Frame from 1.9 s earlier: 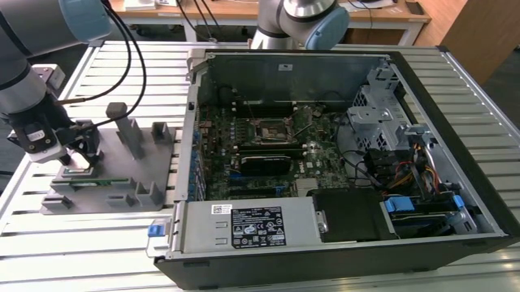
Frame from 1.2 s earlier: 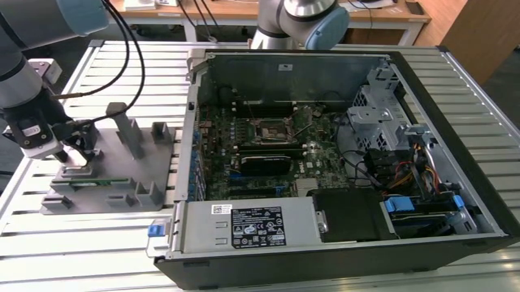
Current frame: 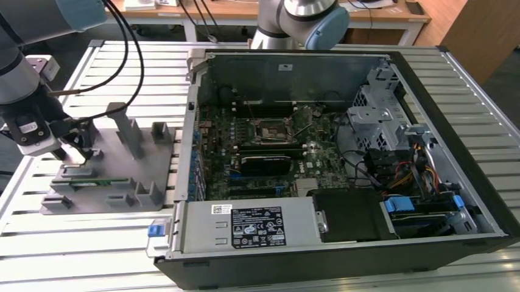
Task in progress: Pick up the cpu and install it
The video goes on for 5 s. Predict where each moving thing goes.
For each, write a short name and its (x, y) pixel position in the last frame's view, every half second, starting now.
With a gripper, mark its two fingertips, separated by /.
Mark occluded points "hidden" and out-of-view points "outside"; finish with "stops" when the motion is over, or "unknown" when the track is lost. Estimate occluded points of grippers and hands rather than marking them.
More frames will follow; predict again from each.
silver square CPU: (73, 155) (71, 153) (68, 150) (65, 147) (61, 143) (57, 139) (53, 135) (49, 130) (43, 123) (37, 117) (33, 110)
gripper: (90, 159)/(67, 160) (89, 158)/(66, 158) (87, 155)/(64, 156) (84, 152)/(61, 153) (81, 148)/(57, 148) (78, 143)/(53, 144) (74, 139)/(49, 139) (70, 133)/(45, 134) (66, 128)/(40, 128) (62, 121)/(35, 122) (57, 115)/(30, 115)

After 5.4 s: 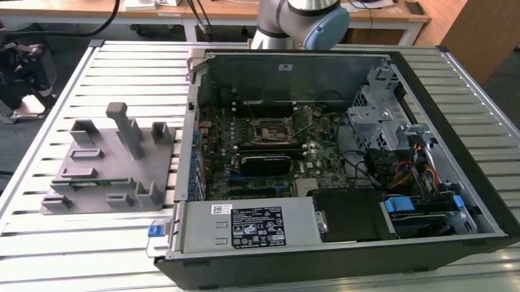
silver square CPU: (29, 105) (24, 99) (20, 92) (15, 86) (20, 84) (24, 83) (28, 81) (36, 80) (46, 80) (56, 79) (65, 78)
gripper: (54, 110)/(26, 110) (50, 103)/(21, 104) (46, 97)/(16, 98) (42, 91)/(12, 92) (41, 89)/(11, 89) (45, 87)/(15, 88) (53, 86)/(23, 87) (63, 85)/(33, 85) (71, 84)/(41, 85) (79, 84)/(49, 84) (89, 83)/(59, 83)

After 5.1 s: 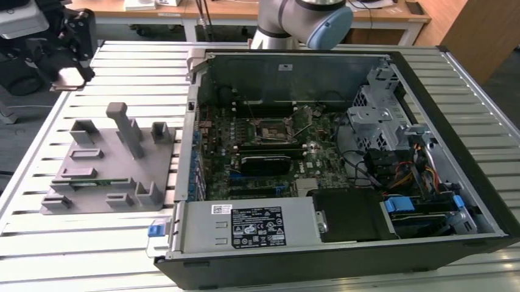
silver square CPU: (67, 78) (79, 77) (90, 76) (101, 76) (112, 75) (123, 75) (134, 75) (145, 74) (156, 74) (167, 73) (178, 73)
gripper: (91, 83)/(61, 83) (101, 82)/(72, 82) (112, 82)/(82, 82) (123, 81)/(94, 81) (133, 81)/(104, 81) (143, 80)/(115, 80) (153, 80)/(125, 80) (163, 79)/(135, 79) (174, 79)/(146, 78) (184, 78)/(156, 78) (194, 78)/(167, 77)

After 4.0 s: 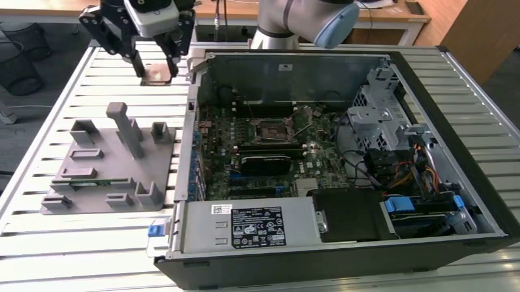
silver square CPU: (156, 74) (167, 73) (178, 73) (189, 72) (204, 72) (219, 71) (233, 71) (245, 69) (253, 69) (260, 68) (265, 68)
gripper: (174, 79)/(146, 78) (184, 78)/(156, 78) (194, 78)/(167, 77) (205, 77)/(178, 77) (216, 77)/(189, 76) (232, 76)/(205, 76) (246, 76)/(220, 75) (257, 75)/(231, 74) (264, 74)/(239, 73) (273, 73)/(248, 72) (278, 73)/(253, 72)

